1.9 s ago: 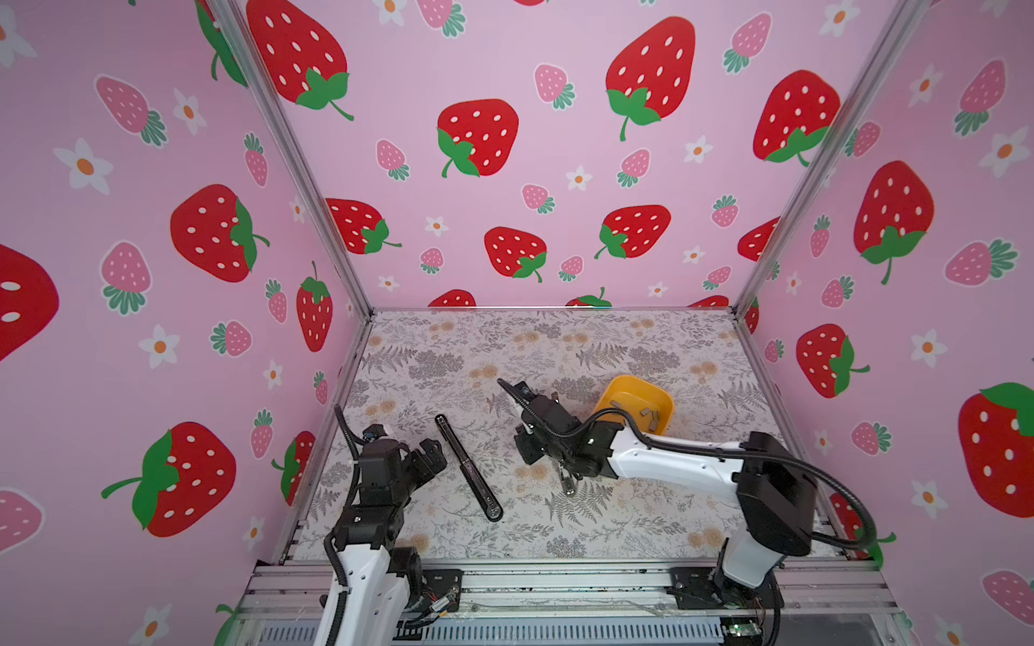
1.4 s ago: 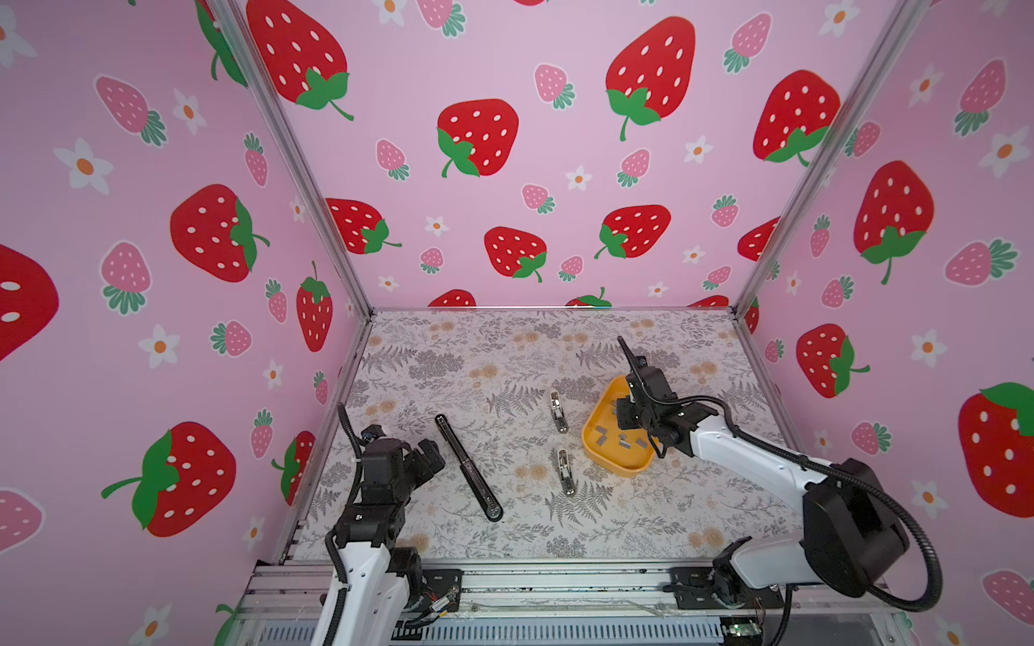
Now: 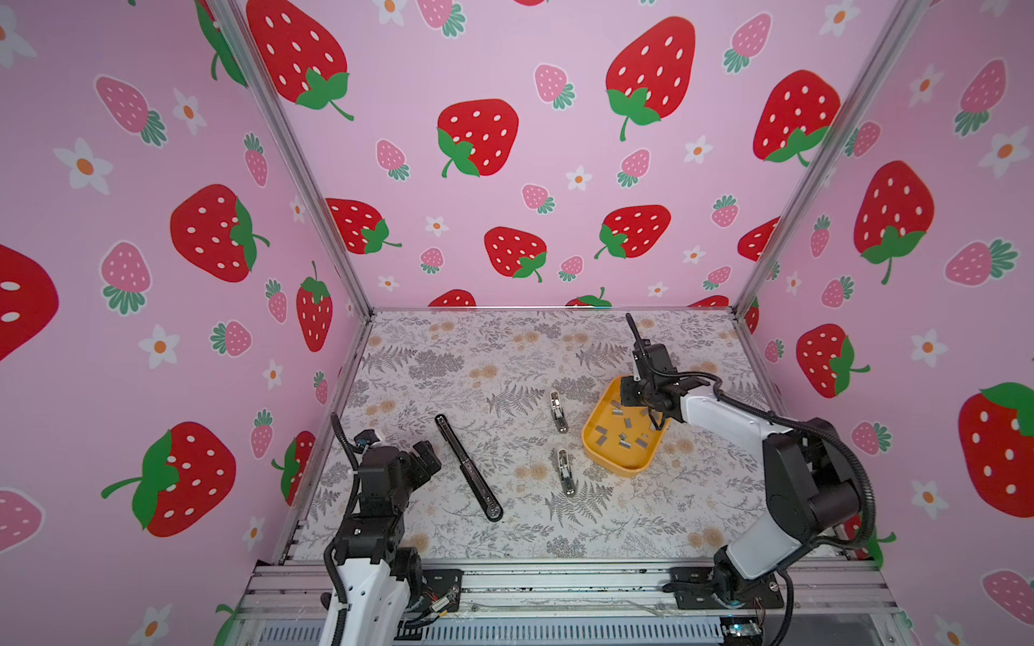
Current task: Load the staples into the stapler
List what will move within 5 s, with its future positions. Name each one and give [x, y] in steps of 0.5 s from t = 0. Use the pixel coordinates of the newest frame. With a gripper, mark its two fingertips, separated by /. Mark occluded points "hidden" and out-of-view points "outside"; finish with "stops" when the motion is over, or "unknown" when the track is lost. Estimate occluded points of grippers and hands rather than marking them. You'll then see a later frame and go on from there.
robot's left gripper: [394, 467]/[429, 444] [395, 467]/[429, 444] [395, 467]/[429, 445] [395, 467]/[429, 444] [397, 471]/[428, 445] [424, 475]/[446, 445] [454, 470]/[475, 441] [458, 471]/[477, 441] [417, 475]/[444, 446] [399, 481]/[429, 452] [399, 483]/[430, 454]
robot's right gripper: [626, 389]/[634, 390] [613, 401]/[625, 399] [612, 403]/[623, 401] [616, 401]/[621, 400] [620, 394]/[623, 393] [579, 379]/[583, 378] [539, 413]/[543, 411] [524, 442]/[527, 440] [490, 483]/[494, 481] [482, 487]/[486, 484] [483, 486]/[486, 484]

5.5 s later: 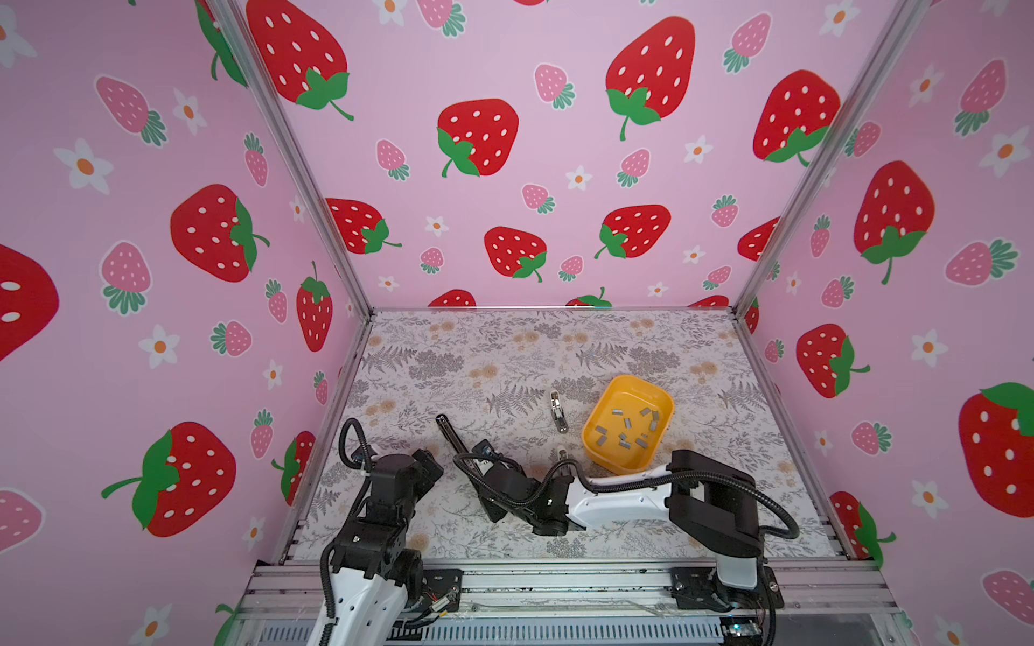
robot's left gripper: [399, 483]/[429, 454] [399, 483]/[429, 454] [399, 484]/[429, 454] [399, 484]/[429, 455] [399, 484]/[429, 455] [399, 485]/[429, 455] [399, 485]/[429, 455] [399, 484]/[429, 455] [400, 483]/[430, 455] [407, 457]/[441, 436] [401, 448]/[437, 430]
robot's right gripper: [482, 482]/[485, 480] [480, 481]/[483, 479] [481, 482]/[484, 480] [481, 482]/[484, 480] [482, 481]/[485, 479] [482, 483]/[485, 481] [482, 486]/[485, 484] [483, 491]/[490, 487] [483, 491]/[496, 482] [612, 394]/[619, 395] [622, 417]/[633, 420]

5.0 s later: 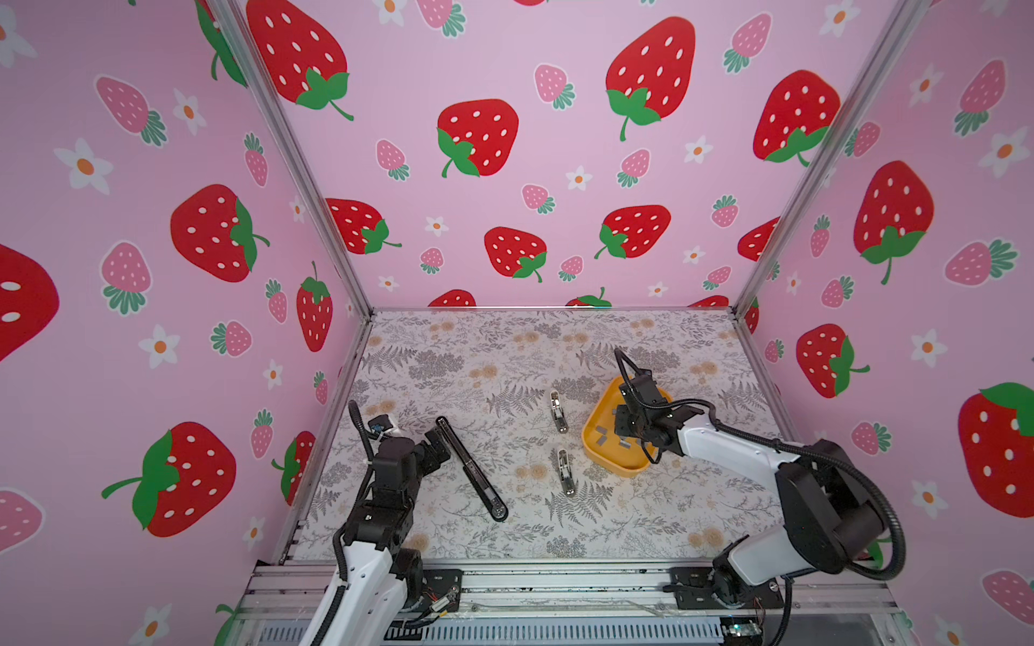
robot's left gripper: [400, 448]/[437, 430] [396, 448]/[433, 430] [396, 448]/[432, 429] [395, 449]/[431, 430] [394, 449]/[430, 429] [394, 449]/[429, 429] [394, 449]/[429, 429] [404, 456]/[439, 437] [416, 460]/[450, 443] stops
robot's right gripper: [622, 418]/[633, 420] [625, 408]/[638, 411] [632, 401]/[644, 404] [638, 406]/[651, 411] [636, 406]/[646, 411] [637, 406]/[645, 409] [640, 407]/[644, 408] [628, 399]/[631, 400] [586, 433]/[589, 432] [571, 456]/[574, 455] [566, 469]/[569, 468]

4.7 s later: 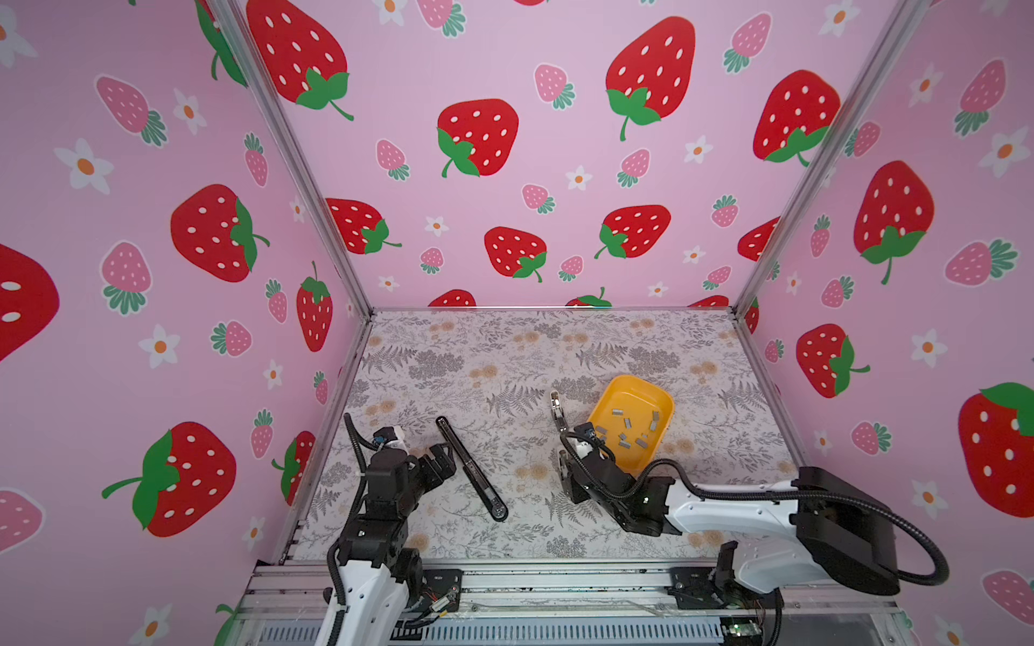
robot's right gripper: [568, 463]/[571, 462] [565, 470]/[568, 469] [565, 472]/[568, 471] [565, 474]/[569, 473] [565, 475]/[568, 474] [566, 477]/[569, 476] [562, 483]/[575, 480] [572, 432]/[583, 431] [567, 475]/[575, 471] [566, 482]/[570, 480] [565, 475]/[574, 471]

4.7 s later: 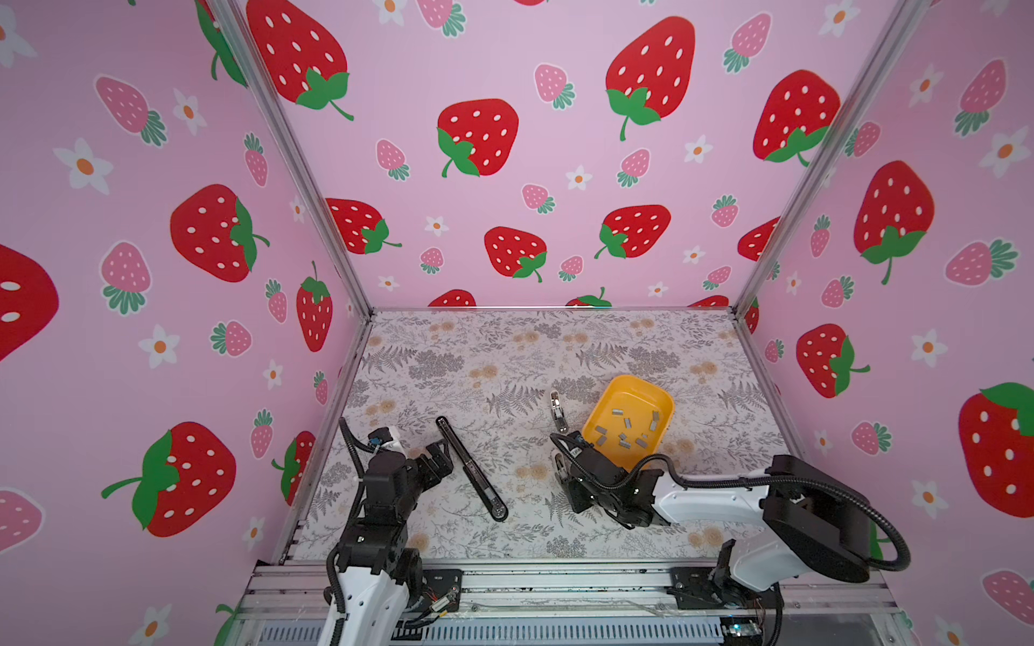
robot's left gripper: [412, 460]/[444, 442] [412, 462]/[445, 444] [413, 445]/[447, 431] [416, 417]/[453, 409] [417, 416]/[457, 416] [419, 410]/[459, 413] [420, 409]/[459, 412] [420, 408]/[459, 412] [419, 407]/[458, 410] [419, 409]/[458, 412] [409, 401]/[449, 395]
robot's right gripper: [565, 482]/[571, 479] [567, 474]/[574, 471] [607, 402]/[615, 402] [618, 408]/[627, 408] [605, 431]/[613, 429] stops

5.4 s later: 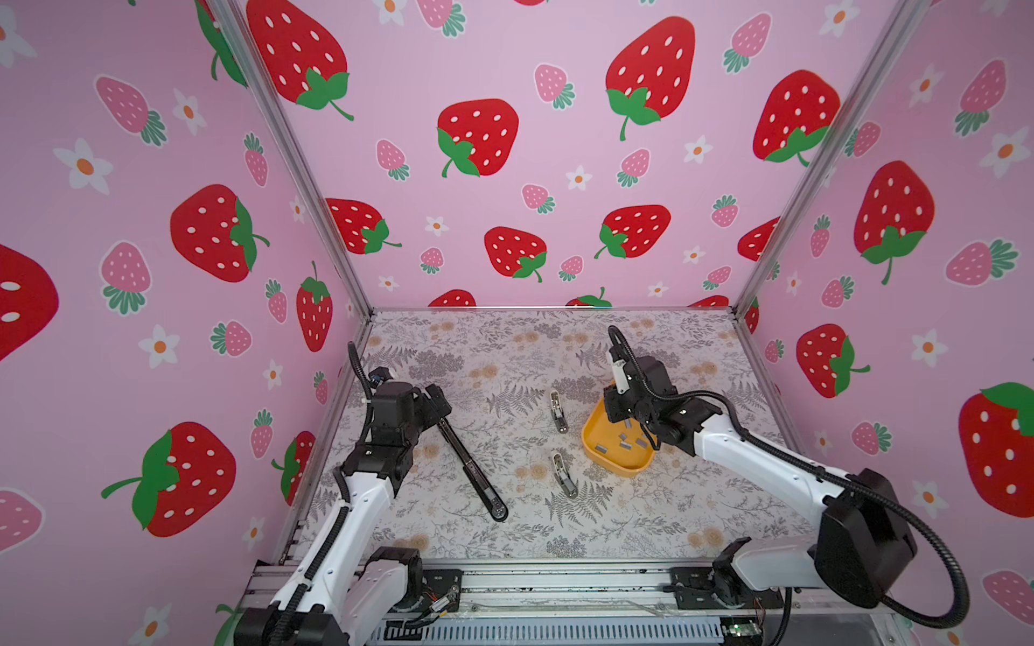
yellow plastic tray: [627, 423] [629, 421] [642, 413] stops
robot's left gripper: [405, 410]/[439, 390] [403, 439]/[438, 418] [404, 441]/[439, 422] [416, 442]/[451, 426] [420, 449]/[454, 434] stops
robot's right gripper: [604, 392]/[608, 391] [568, 439]/[571, 438] [596, 435]/[599, 435] [563, 416]/[566, 415] [558, 412]/[561, 411] [555, 411]/[559, 410] [556, 411]/[560, 410] [557, 411]/[560, 411] [559, 415]/[562, 414] [561, 419]/[564, 419] [562, 430]/[573, 427]

